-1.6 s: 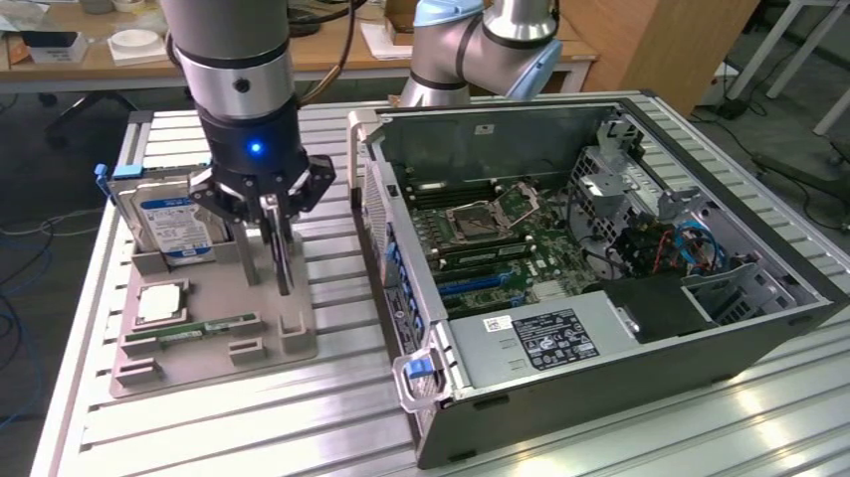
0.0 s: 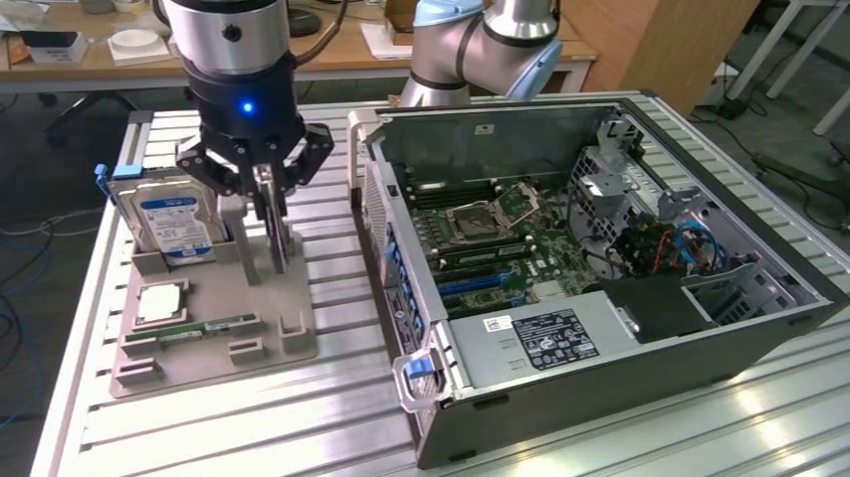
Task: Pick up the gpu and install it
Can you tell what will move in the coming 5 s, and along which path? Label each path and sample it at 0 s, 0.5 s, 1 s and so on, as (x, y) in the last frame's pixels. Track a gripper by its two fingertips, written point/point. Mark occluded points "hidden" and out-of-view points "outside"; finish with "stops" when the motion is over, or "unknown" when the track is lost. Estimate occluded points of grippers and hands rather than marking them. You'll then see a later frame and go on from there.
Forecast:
graphics card: (271, 213) (268, 202) (265, 193) (262, 182) (258, 171) (253, 154) (247, 135) (245, 124) (253, 117) (277, 118) (302, 118)
gripper: (281, 214)/(264, 216) (278, 204)/(261, 207) (275, 194)/(258, 197) (272, 186)/(254, 188) (269, 175)/(250, 177) (264, 159)/(245, 160) (259, 142)/(239, 143) (255, 127)/(234, 128) (257, 127)/(236, 128) (282, 127)/(262, 128) (308, 128)/(289, 128)

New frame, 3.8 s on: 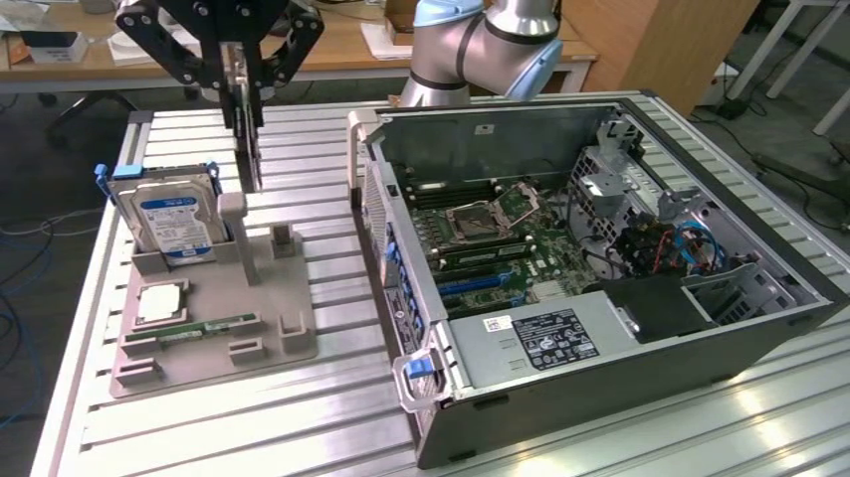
graphics card: (243, 117) (268, 117) (292, 118) (317, 119) (340, 122) (355, 126) (374, 129) (396, 133) (419, 134) (442, 136) (464, 136)
gripper: (255, 127)/(234, 128) (271, 127)/(251, 128) (298, 127)/(278, 128) (324, 128)/(305, 129) (345, 131)/(327, 132) (357, 136)/(339, 137) (373, 139)/(356, 141) (398, 141)/(381, 142) (422, 141)/(406, 142) (444, 141)/(428, 143) (464, 141)/(449, 143)

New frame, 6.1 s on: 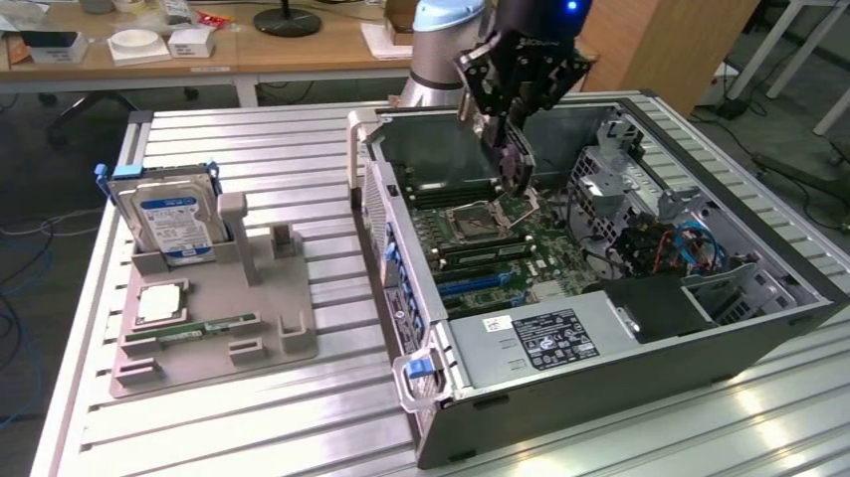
graphics card: (505, 134) (521, 134) (538, 134) (546, 134) (552, 134) stops
gripper: (507, 142)/(492, 144) (525, 143)/(511, 144) (542, 143)/(529, 144) (559, 143)/(546, 144) (567, 143)/(555, 144) stops

